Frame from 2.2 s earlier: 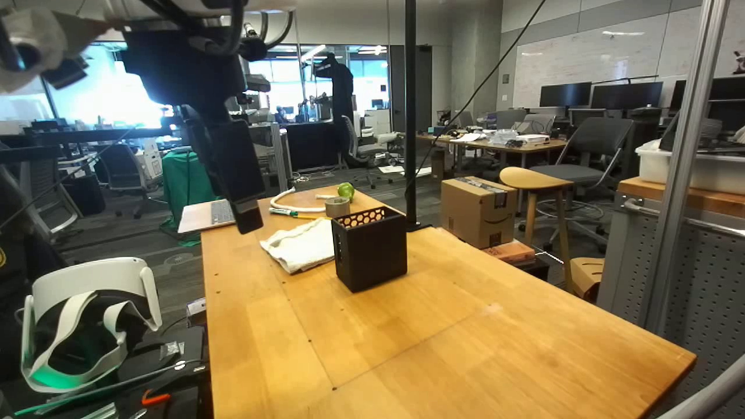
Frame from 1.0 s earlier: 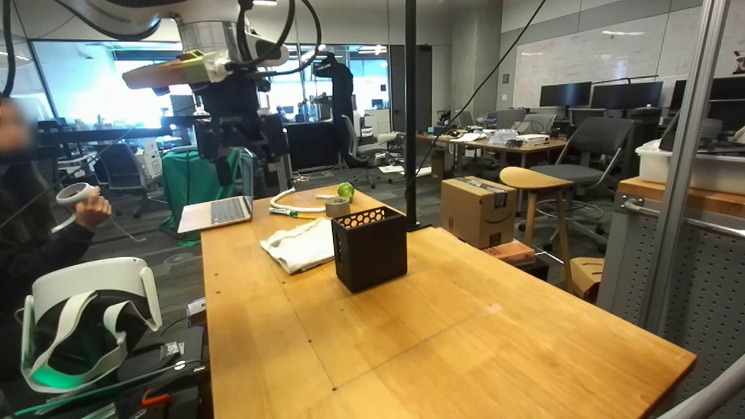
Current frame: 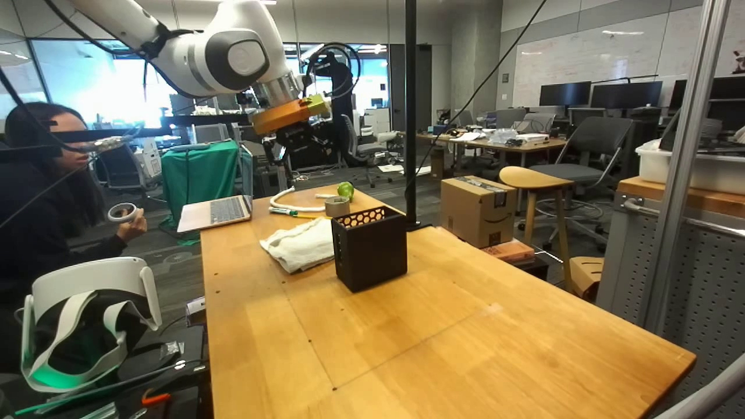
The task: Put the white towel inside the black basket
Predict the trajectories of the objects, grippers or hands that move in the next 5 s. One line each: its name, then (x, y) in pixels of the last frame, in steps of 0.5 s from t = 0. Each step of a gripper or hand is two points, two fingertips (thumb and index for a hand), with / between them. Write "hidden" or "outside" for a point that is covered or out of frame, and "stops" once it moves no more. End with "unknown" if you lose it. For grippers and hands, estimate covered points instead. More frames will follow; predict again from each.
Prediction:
white towel: (306, 244) (306, 244) (306, 245) (307, 247) (309, 249) (310, 248) (312, 228) (313, 183) (324, 162) (345, 177) (357, 194)
white VR controller: (125, 216) (112, 220) (103, 229) (103, 237) (92, 229) (68, 207) (46, 191) (58, 194) (86, 208) (122, 217) (130, 237)
human hand: (129, 218)/(143, 211) (117, 222)/(131, 215) (107, 232)/(123, 224) (104, 240)/(122, 234) (93, 231)/(111, 226) (71, 207)/(88, 203) (49, 190)/(65, 183) (61, 191)/(77, 185) (91, 206)/(108, 201) (125, 217)/(143, 211) (134, 242)/(151, 235)
gripper: (327, 164)/(293, 177) (335, 208)/(302, 216) (327, 231)/(294, 238) (328, 247)/(295, 253) (327, 253)/(307, 257) (318, 254)/(312, 256) (312, 223)/(306, 224) (318, 165)/(312, 168) (333, 148)/(327, 153) (354, 164)/(347, 168) (369, 182)/(362, 185)

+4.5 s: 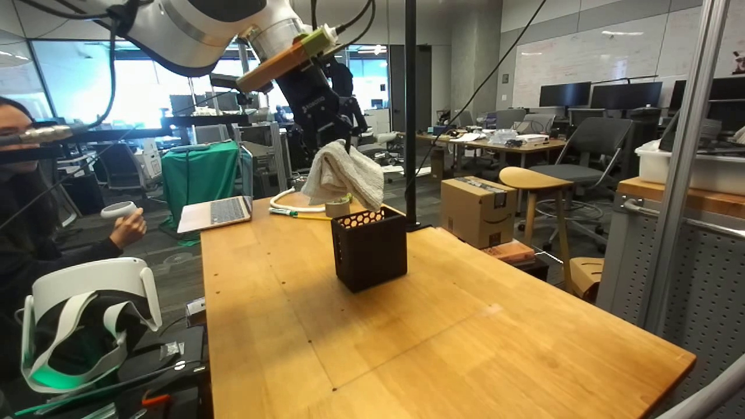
white towel: (345, 176) (357, 193) (365, 212) (364, 216) (359, 218) stops
white VR controller: (121, 215) (130, 236) (123, 242) (112, 248) (102, 249) (94, 226) (91, 219) (99, 223) (108, 227) (119, 239) hidden
human hand: (125, 215)/(142, 210) (133, 240)/(151, 233) (127, 248)/(144, 241) (116, 252)/(133, 247) (106, 253)/(124, 249) (99, 228)/(119, 219) (95, 221)/(115, 211) (104, 226)/(122, 217) (112, 231)/(130, 223) (123, 244)/(140, 237) outside
gripper: (353, 163)/(345, 167) (368, 180)/(361, 182) (374, 211)/(367, 213) (365, 223)/(358, 224) (361, 233)/(354, 234) (365, 226)/(347, 228) (366, 197)/(325, 205) (361, 180)/(327, 188) (349, 182)/(340, 184) (350, 201)/(342, 203) (357, 225)/(350, 226)

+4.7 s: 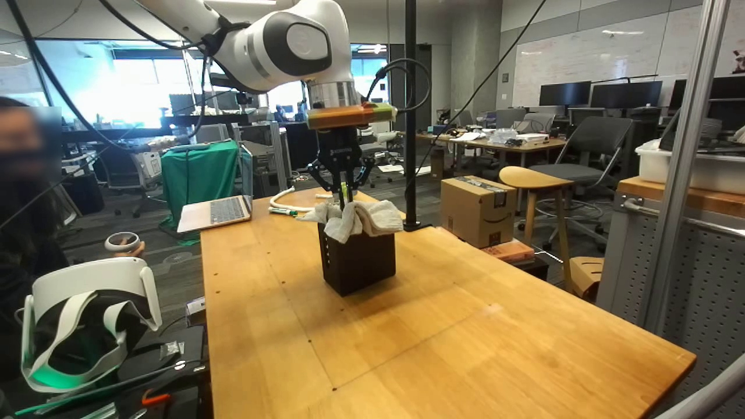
white VR controller: (123, 244) hidden hidden hidden hidden (78, 203) (88, 214) (92, 221) (85, 221) (83, 231) (91, 239)
human hand: (127, 249)/(144, 242) outside outside outside outside (81, 204)/(100, 196) (92, 216)/(109, 208) (95, 221)/(113, 214) (88, 221)/(107, 214) (87, 232)/(106, 224) (96, 243)/(114, 235)
gripper: (352, 209)/(344, 211) (359, 234)/(352, 235) (362, 250)/(354, 250) (360, 250)/(353, 250) (347, 238)/(340, 239) (333, 201)/(325, 203) (309, 192)/(302, 194) (309, 218)/(302, 220) (331, 217)/(324, 219) (345, 202)/(337, 204) (348, 214)/(341, 217)

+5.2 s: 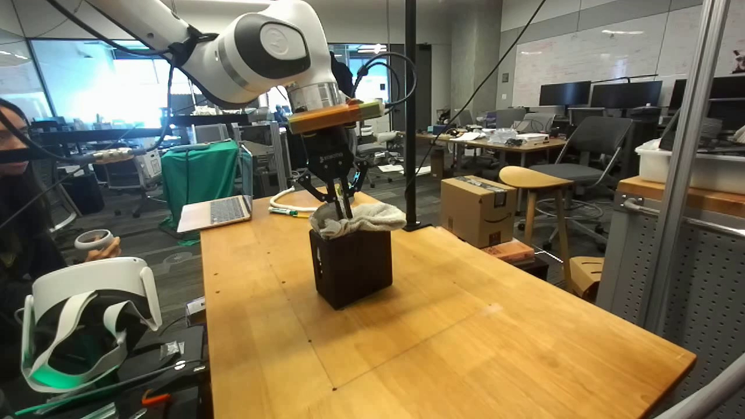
white towel: (354, 222) (355, 225) (350, 230) (344, 235) (342, 229) (342, 228) (342, 228) (342, 228) (344, 227) (346, 226) (349, 224)
white VR controller: (95, 242) hidden hidden (86, 234) (78, 206) (85, 193) (102, 208) (111, 223) (104, 219) (96, 217) (88, 223)
human hand: (101, 247)/(119, 239) outside outside (90, 235)/(108, 228) (83, 205)/(100, 199) (88, 193)/(104, 186) (105, 209)/(120, 201) (115, 224)/(130, 216) (107, 219)/(123, 212) (100, 217)/(116, 210) (92, 223)/(110, 217)
gripper: (350, 218)/(343, 220) (356, 237)/(348, 238) (346, 273)/(338, 274) (344, 270)/(336, 271) (342, 237)/(335, 239) (328, 188)/(321, 191) (306, 192)/(300, 195) (325, 211)/(319, 214) (346, 219)/(340, 221) (350, 209)/(344, 212) (358, 198)/(351, 201)

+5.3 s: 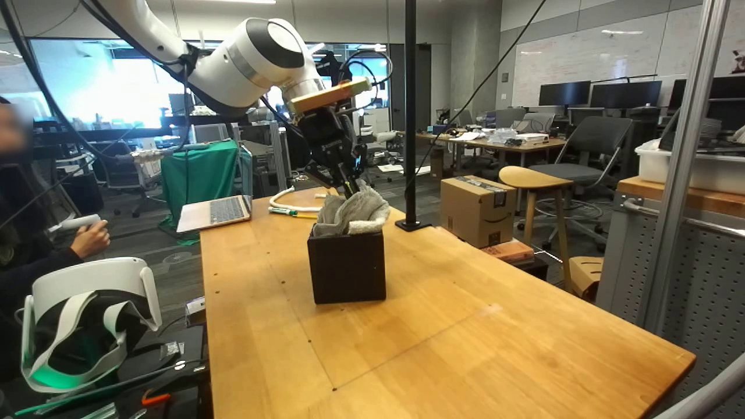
white towel: (350, 222) (350, 224) (350, 225) (353, 232) (356, 240) (356, 246) (356, 251) stops
white VR controller: (84, 227) (85, 233) (84, 247) (83, 253) (83, 260) (79, 250) (75, 241) (74, 231) (82, 221) (89, 230) (95, 237)
human hand: (87, 227)/(106, 221) (89, 235)/(107, 227) (90, 250)/(108, 243) (89, 257)/(107, 251) (88, 264)/(106, 258) (84, 254)/(103, 248) (80, 243)/(99, 238) (79, 232)/(98, 226) (87, 220)/(106, 214) (93, 231)/(112, 224) (99, 240)/(118, 232)
gripper: (361, 199)/(354, 202) (358, 215)/(350, 218) (345, 223)/(338, 225) (359, 241)/(350, 243) (354, 247)/(346, 248) (356, 274)/(348, 275) (358, 281)/(350, 282) (357, 256)/(349, 258) (358, 216)/(350, 219) (360, 200)/(353, 203) (364, 210)/(357, 214)

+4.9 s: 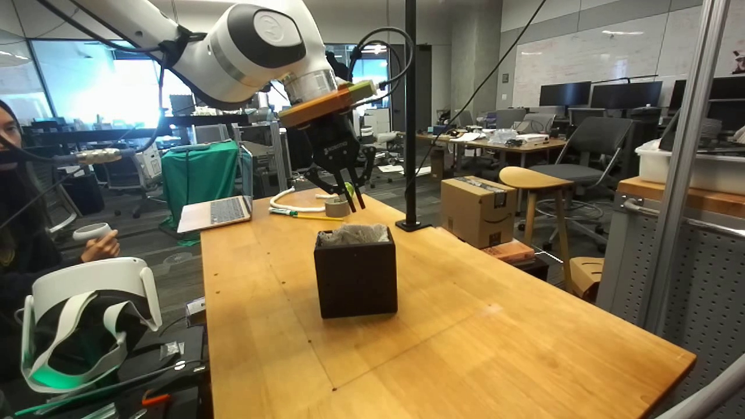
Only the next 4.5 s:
white towel: (355, 253) (355, 253) (355, 254) (355, 257) (356, 263) (358, 268) (360, 273) (365, 274) stops
white VR controller: (93, 236) (98, 241) (94, 248) (87, 257) hidden hidden hidden (72, 250) (59, 236) (47, 222)
human hand: (98, 239)/(116, 230) (102, 244)/(121, 237) (99, 253)/(117, 246) (92, 263)/(111, 257) outside outside outside (74, 253)/(95, 247) (63, 237)/(84, 231) (51, 221)/(72, 215)
gripper: (364, 208)/(356, 211) (363, 220)/(355, 222) (363, 234)/(356, 237) (361, 249)/(353, 251) (362, 261)/(354, 262) (360, 272)/(352, 273) (366, 278)/(358, 278) (371, 279)/(364, 279) (375, 263)/(367, 264) (372, 206)/(363, 209)

